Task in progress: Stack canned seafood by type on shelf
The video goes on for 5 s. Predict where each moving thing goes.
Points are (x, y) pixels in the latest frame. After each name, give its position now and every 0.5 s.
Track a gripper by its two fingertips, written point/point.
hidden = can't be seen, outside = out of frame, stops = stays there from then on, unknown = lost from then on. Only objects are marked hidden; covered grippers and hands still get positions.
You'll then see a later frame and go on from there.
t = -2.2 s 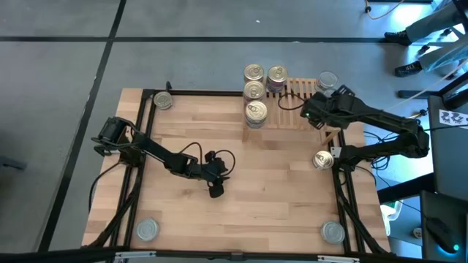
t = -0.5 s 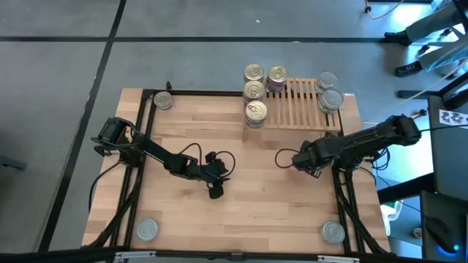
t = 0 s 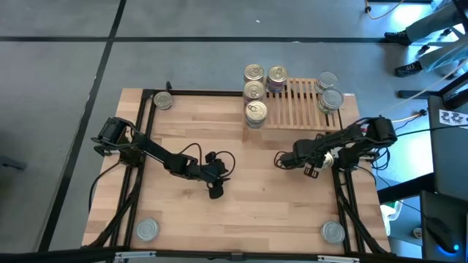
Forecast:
gold pull-tab can: (323, 160) (307, 165) hidden hidden (240, 180) (241, 180) (241, 180) (241, 179) (239, 173) (237, 170) (238, 169)
robot's left gripper: (229, 172)/(230, 179) (229, 172)/(230, 179) (229, 173)/(230, 180) (229, 173)/(230, 180) (229, 175)/(230, 182) (241, 178)/(241, 186) (241, 178)/(241, 186) (241, 177)/(240, 185) (236, 170)/(236, 177) (234, 167)/(235, 173) (235, 167)/(235, 173)
robot's right gripper: (321, 160)/(322, 155) (304, 166)/(305, 161) (278, 176)/(279, 171) (254, 180)/(253, 175) (242, 180)/(241, 175) (255, 183)/(254, 177) (249, 193)/(247, 179) (247, 198)/(243, 180) (248, 196)/(243, 178) (247, 183)/(242, 169) (244, 172)/(238, 161)

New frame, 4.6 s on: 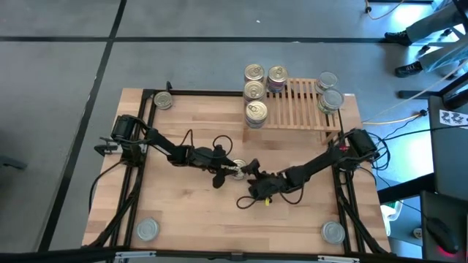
gold pull-tab can: (238, 169) (238, 169) (238, 169) (255, 168) (269, 142) (282, 110) (280, 102) (276, 101) stops
robot's left gripper: (235, 167)/(235, 173) (235, 167)/(235, 173) (235, 166)/(236, 172) (226, 167)/(227, 174) (225, 169)/(227, 175) (225, 165)/(227, 172) (226, 165)/(227, 171) (225, 165)/(227, 171) (225, 165)/(227, 171) (221, 160)/(223, 166) (195, 124)/(200, 130)
robot's right gripper: (247, 181)/(241, 169) (244, 171)/(238, 160) (244, 172)/(241, 165) (257, 175)/(256, 168) (282, 145)/(285, 136) (286, 114)/(291, 106) (280, 107)/(283, 99) (276, 112)/(283, 97) (278, 111)/(284, 97) (278, 149)/(280, 136) (270, 183)/(270, 171)

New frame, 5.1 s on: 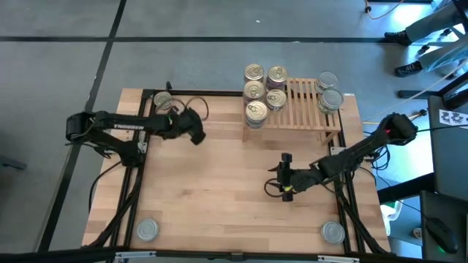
gold pull-tab can: (163, 101) (163, 101) (163, 101) (175, 110) (195, 128) (216, 151) (236, 174) (242, 180) (243, 180) (244, 177) (246, 177)
robot's left gripper: (192, 119)/(197, 124) (174, 101)/(177, 103) (166, 99)/(167, 99) (173, 103)/(173, 104) (194, 127)/(194, 127) (217, 156)/(217, 156) (237, 174)/(237, 174) (246, 175)/(247, 178) (246, 178)/(244, 190) (242, 174)/(240, 186) (244, 169)/(242, 180)
robot's right gripper: (269, 183)/(268, 172) (262, 186)/(262, 176) (261, 187)/(261, 176) (261, 187)/(261, 176) (261, 187)/(262, 176) (261, 187)/(262, 177) (261, 187)/(262, 177) (260, 188)/(260, 178) (256, 196)/(256, 178) stops

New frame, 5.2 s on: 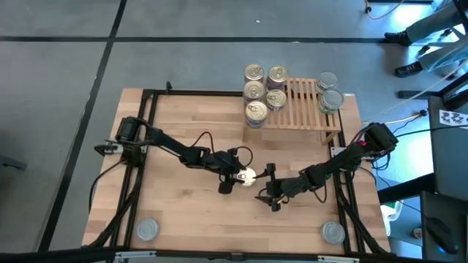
gold pull-tab can: (246, 177) (249, 175) (250, 174) (253, 170) (266, 153) (279, 137) (284, 119) (279, 98) (276, 92) stops
robot's right gripper: (254, 198)/(252, 180) (256, 189)/(253, 173) (257, 185)/(252, 173) (252, 179)/(249, 171) (258, 187)/(257, 180) (274, 165)/(276, 156) (285, 117)/(290, 109) (275, 98)/(279, 89) (273, 100)/(277, 89) (274, 100)/(280, 87) (275, 103)/(281, 90)

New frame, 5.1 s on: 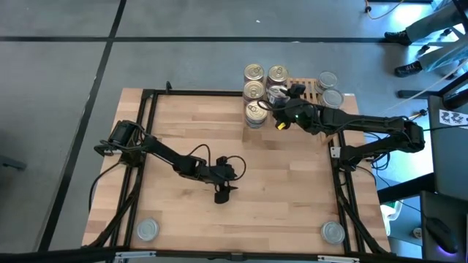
silver can: (148, 229) (148, 229) (148, 229) (148, 229) (148, 229) (148, 229) hidden hidden hidden hidden (246, 175)
robot's left gripper: (237, 177)/(238, 188) (237, 177)/(238, 188) (237, 177)/(238, 188) (237, 177)/(238, 188) (239, 175)/(240, 186) (230, 194)/(227, 206) (168, 218)/(169, 228) (145, 234)/(146, 237) (167, 227)/(167, 228) (209, 203)/(209, 204) (241, 182)/(241, 182)
robot's right gripper: (275, 104)/(281, 90) (274, 107)/(279, 93) (276, 108)/(280, 93) (278, 107)/(283, 92) (278, 179)/(278, 162) (273, 193)/(273, 177) (271, 185)/(273, 169) (271, 188)/(273, 173) (271, 188)/(273, 172) (271, 187)/(273, 172) (271, 183)/(274, 168)

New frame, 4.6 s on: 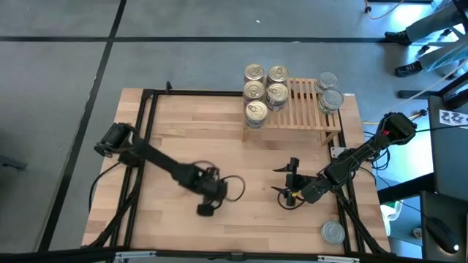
silver can: hidden (246, 175) (246, 174) (246, 173) (246, 171) (245, 168) (245, 167) (246, 167) (267, 161) (288, 141) (305, 103)
robot's left gripper: (216, 196)/(216, 196) (246, 181)/(246, 181) (251, 171)/(249, 180) (248, 169)/(246, 180) (244, 166)/(242, 176) (241, 162)/(241, 171) (241, 161)/(242, 170) (242, 161)/(243, 169) (238, 163)/(239, 172) (238, 165)/(239, 174) (238, 167)/(239, 176)
robot's right gripper: (271, 187)/(273, 172) (271, 183)/(274, 168) (271, 183)/(274, 168) (270, 185)/(272, 169) (262, 190)/(262, 175) (254, 181)/(250, 170) (251, 171)/(247, 161) (248, 169)/(247, 164) (266, 183)/(265, 177) (291, 140)/(293, 133) (304, 108)/(308, 102)

